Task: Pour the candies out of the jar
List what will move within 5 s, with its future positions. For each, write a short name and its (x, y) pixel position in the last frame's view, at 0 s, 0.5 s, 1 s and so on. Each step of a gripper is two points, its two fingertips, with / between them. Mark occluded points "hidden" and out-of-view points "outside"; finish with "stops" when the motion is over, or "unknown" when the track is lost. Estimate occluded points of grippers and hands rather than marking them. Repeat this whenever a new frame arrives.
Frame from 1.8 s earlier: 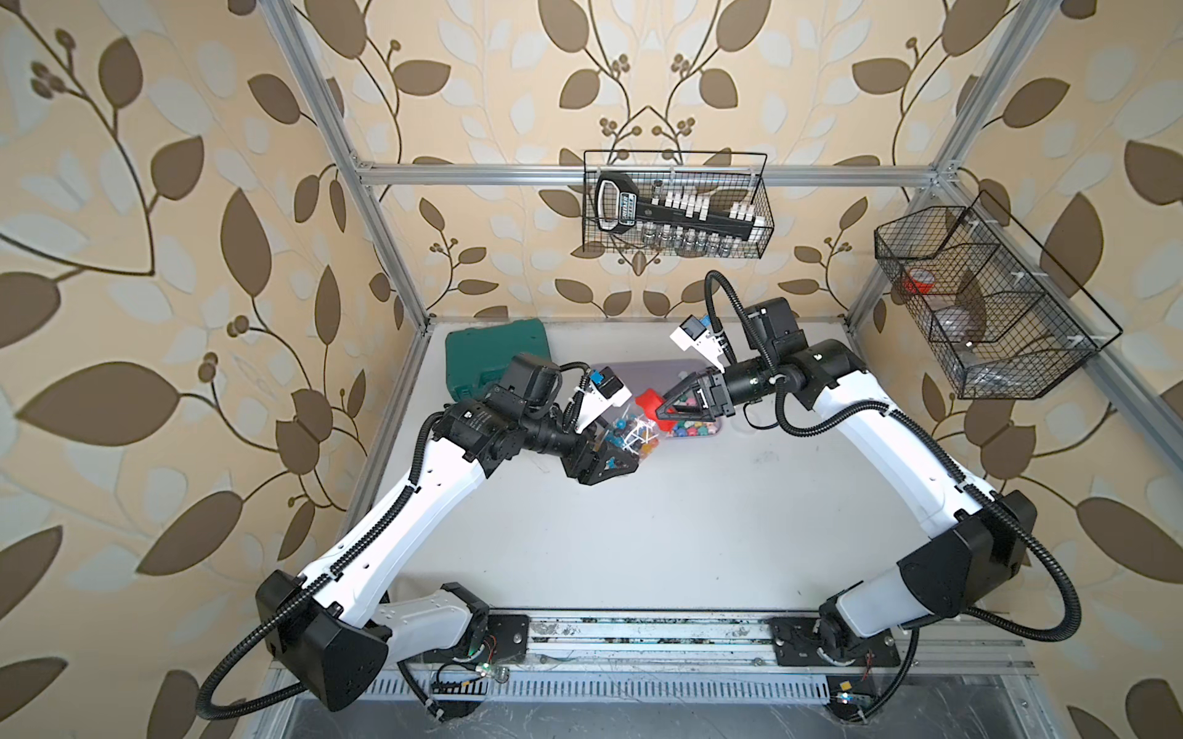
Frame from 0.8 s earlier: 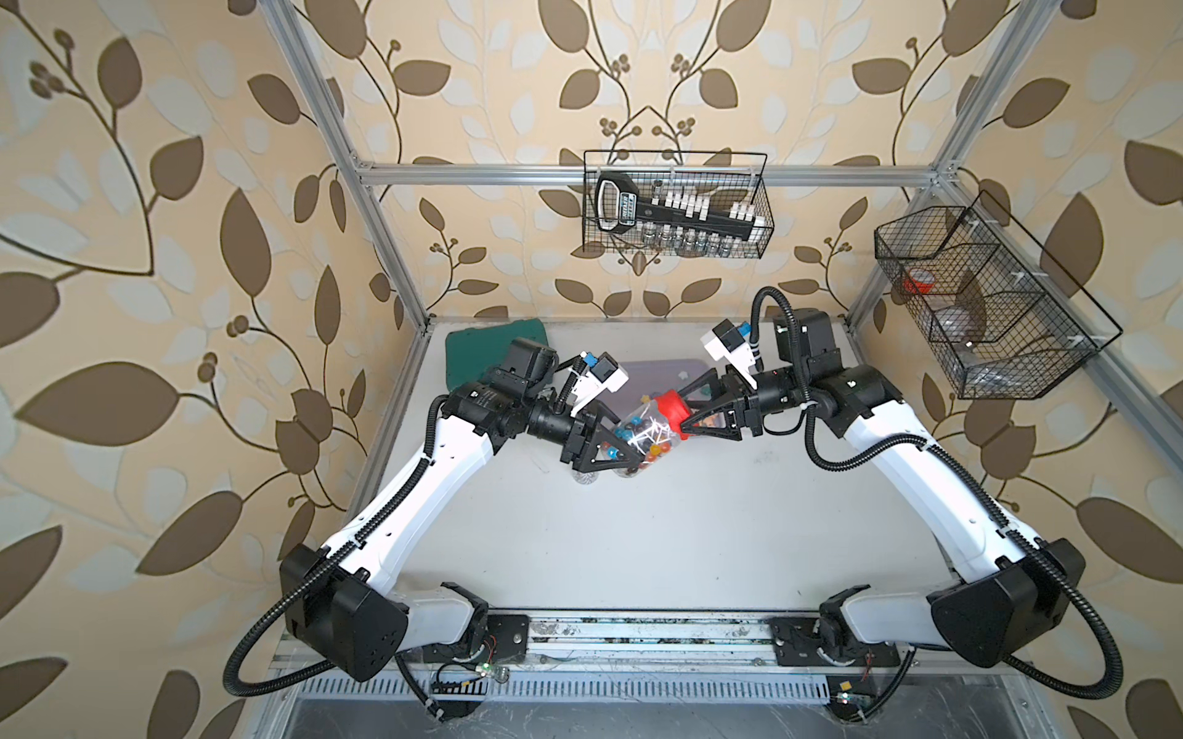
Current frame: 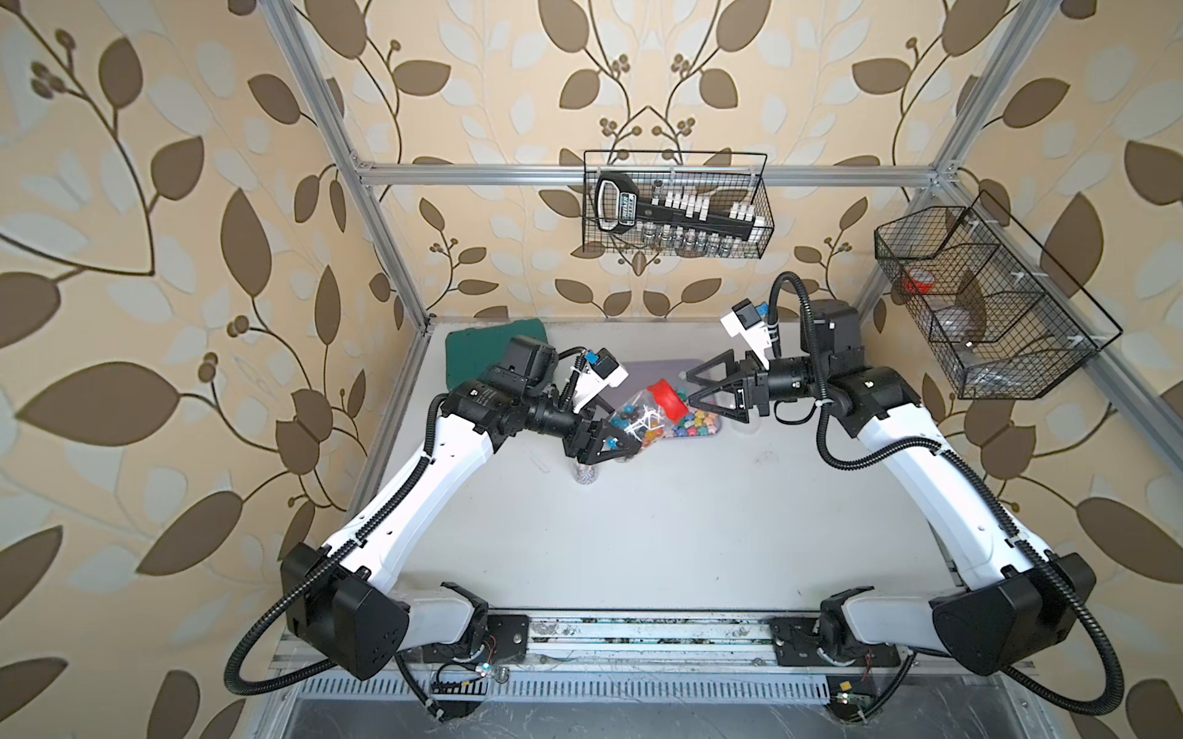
robot's right gripper: (690, 399)/(687, 378) (685, 358)/(689, 364) (657, 385)/(665, 394) (650, 395)/(658, 403) (650, 399)/(657, 404) (656, 403)/(660, 402) (671, 418)/(666, 404) (681, 424)/(672, 401) (684, 408)/(680, 384) (686, 363)/(690, 367) (659, 382)/(667, 392)

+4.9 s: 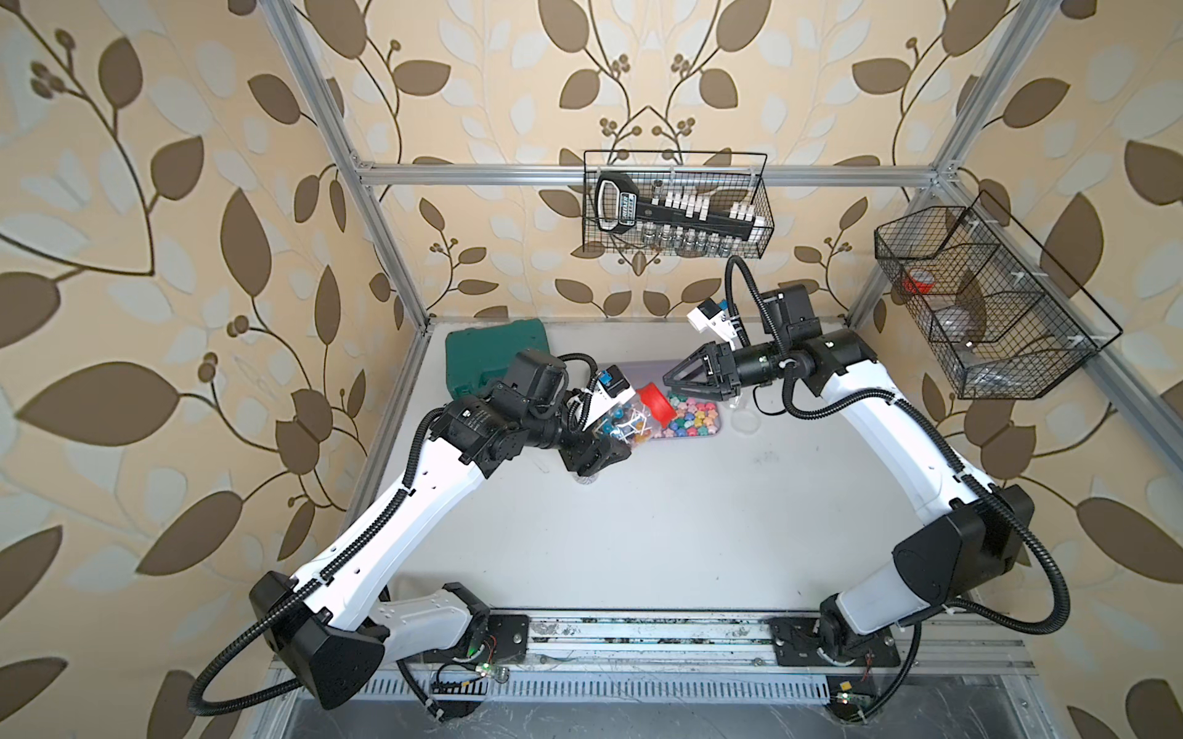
clear plastic jar: (627, 421) (626, 423) (625, 421) (625, 419) (633, 418) (644, 423) (649, 430) (649, 427) (645, 418) (630, 406) (621, 414)
colorful lollipop candies: (623, 425) (623, 426) (621, 425) (622, 423) (629, 423) (640, 429) (645, 436) (645, 433) (642, 423) (626, 412) (617, 418)
robot's left gripper: (608, 420)/(627, 453) (607, 423)/(626, 456) (605, 420)/(624, 453) (606, 417)/(626, 450) (614, 419)/(634, 450) (636, 426)/(650, 453) (641, 433)/(651, 459) (639, 429)/(649, 454) (635, 424)/(648, 449) (612, 406)/(631, 435) (605, 417)/(624, 446)
robot's right gripper: (665, 379)/(673, 389) (649, 389)/(659, 399) (648, 393)/(657, 401) (647, 396)/(655, 405) (653, 400)/(660, 403) (670, 407)/(668, 395) (676, 416)/(671, 397) (679, 418)/(673, 393) (697, 405)/(691, 377) (688, 351)/(694, 348) (645, 383)/(661, 388)

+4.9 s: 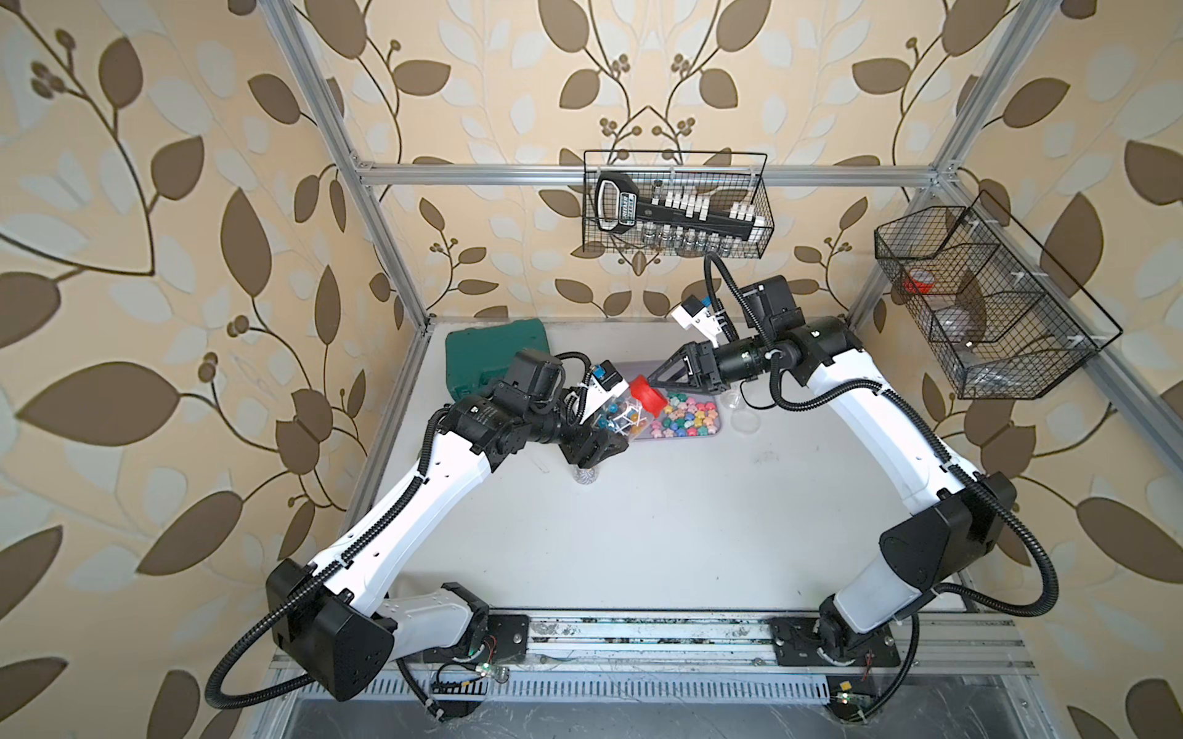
clear plastic jar: (621, 414) (621, 416) (621, 416) (628, 427) (645, 429) (646, 420) (640, 406) (638, 405) (634, 406) stops
red jar lid: (647, 395) (647, 395) (647, 395) (654, 406) (675, 406) (676, 399) (665, 382) (664, 381) (660, 386) stops
colorful lollipop candies: (617, 418) (617, 419) (617, 419) (625, 432) (641, 434) (642, 426) (636, 412) (634, 410) (630, 412) stops
robot's left gripper: (605, 416)/(624, 445) (605, 417)/(625, 446) (606, 417)/(625, 446) (618, 428)/(634, 455) (634, 427)/(645, 453) (633, 420)/(645, 444) (627, 410)/(641, 433) (624, 410)/(639, 432) (619, 412)/(635, 436) stops
robot's right gripper: (651, 380)/(666, 386) (635, 393)/(652, 399) (636, 397)/(647, 399) (651, 415)/(653, 404) (673, 421)/(669, 400) (675, 422)/(672, 396) (684, 414)/(683, 387) (691, 389)/(696, 369) (674, 357)/(685, 362) (660, 372)/(671, 384) (648, 389)/(660, 401)

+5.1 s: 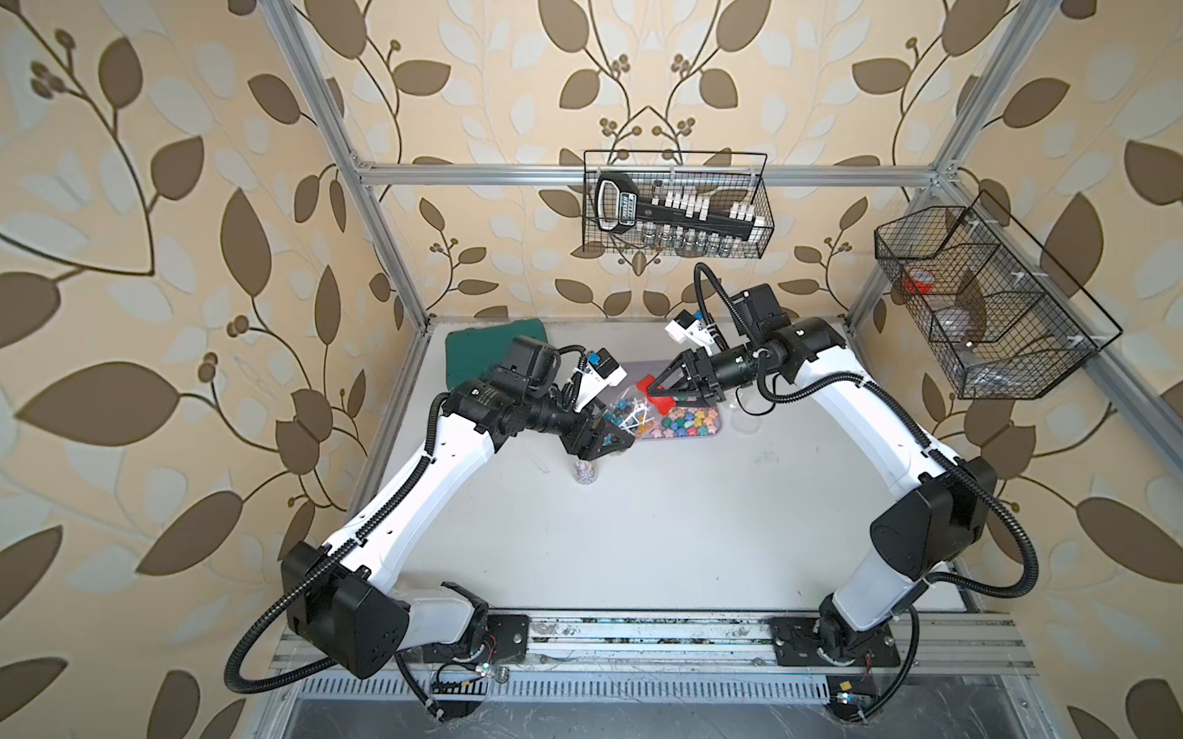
red jar lid: (656, 394) (659, 395) (662, 397) (669, 391) (675, 387) (687, 370) (710, 381) (735, 416) (747, 445) (749, 453) (749, 458)
robot's right gripper: (649, 391)/(660, 401) (651, 395)/(659, 401) (665, 404)/(663, 395) (678, 402)/(672, 388) (683, 397)/(677, 385) (689, 378)/(686, 368) (692, 371)/(703, 368) (733, 427)/(758, 430) (742, 452)/(768, 456) (740, 448)/(766, 453) (740, 458)/(766, 462)

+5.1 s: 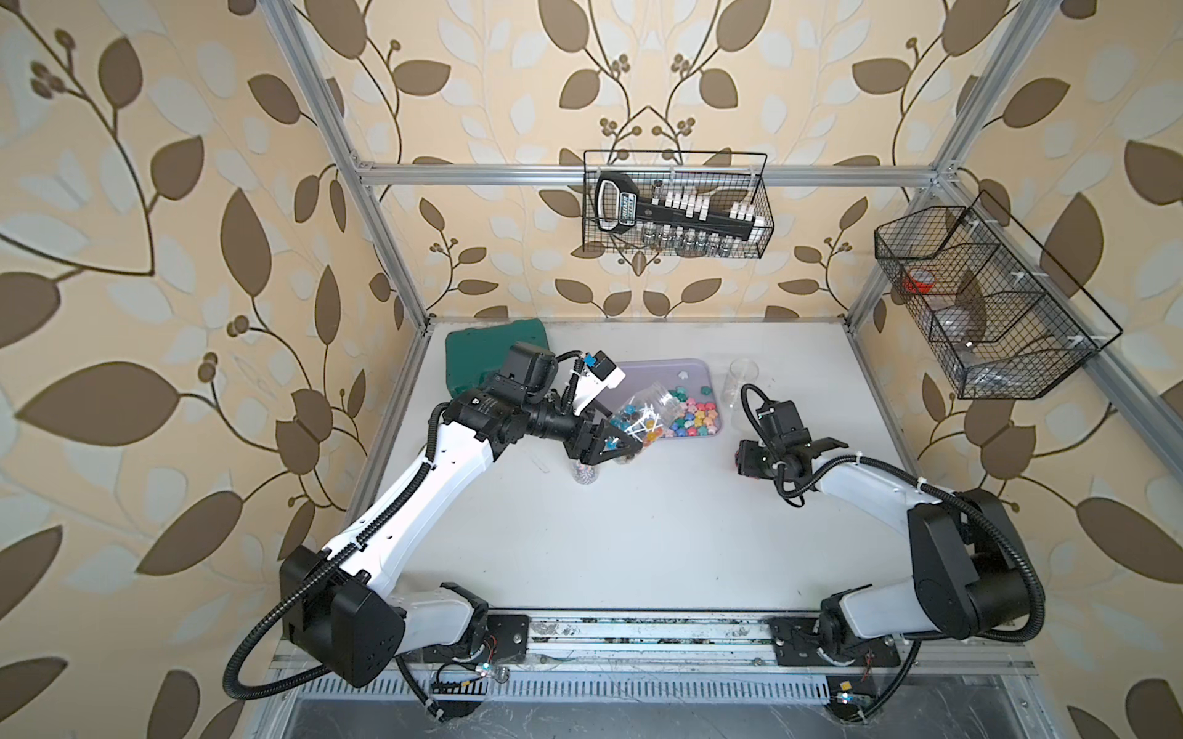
clear plastic jar: (641, 418) (640, 418) (634, 410) (628, 407) (623, 406) (618, 399) (608, 390) (591, 397) stops
colorful lollipop candies: (636, 425) (635, 425) (630, 416) (626, 412) (623, 410) (616, 402) (606, 394) (591, 401) (584, 399) (608, 401) (628, 395)
robot's left gripper: (622, 425)/(636, 446) (620, 425)/(636, 445) (620, 417)/(639, 432) (614, 408)/(636, 423) (613, 412)/(635, 426) (607, 401)/(630, 412) (597, 393)/(621, 402) (584, 401)/(610, 411) (574, 396)/(600, 409) stops
robot's right gripper: (740, 459)/(766, 463) (734, 453)/(773, 458) (754, 425)/(795, 435) (759, 435)/(798, 446) stops

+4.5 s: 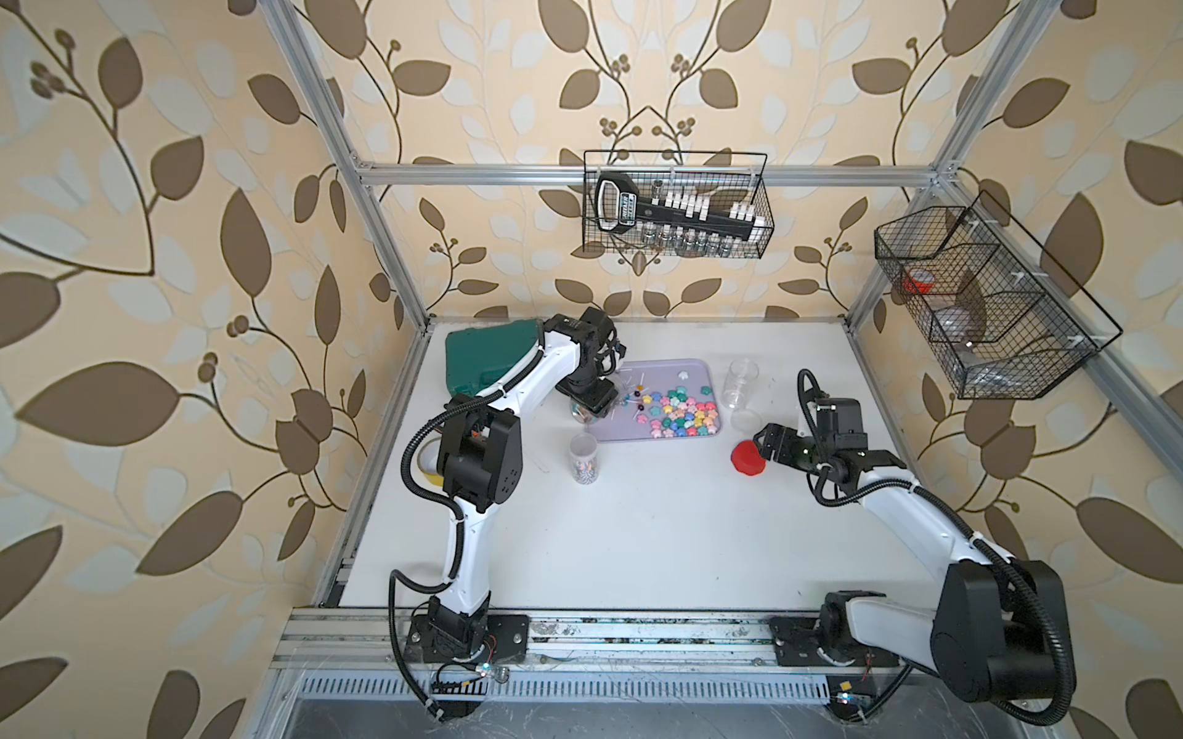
clear plastic jar: (588, 401) (582, 397) (582, 397) (585, 396) (588, 395) (593, 393) (616, 384) (634, 377) (643, 375) stops
colorful lollipop candies: (608, 401) (628, 395) stops
robot's left gripper: (578, 398)/(603, 414) (572, 396)/(596, 414) (571, 397)/(595, 416) (571, 391)/(596, 410) (565, 394)/(591, 415) (576, 394)/(603, 413) (603, 387)/(630, 405) (622, 377)/(644, 389) (632, 373)/(650, 387) (636, 383)/(648, 402) (636, 389)/(647, 408)
robot's right gripper: (756, 439)/(792, 450) (757, 439)/(793, 450) (757, 439)/(793, 450) (757, 439)/(793, 451) (757, 439)/(792, 451) (755, 440)/(790, 452) (748, 424)/(780, 436) (742, 399)/(765, 404) (739, 366)/(755, 364) (716, 354)/(716, 347) (699, 369)/(695, 364)

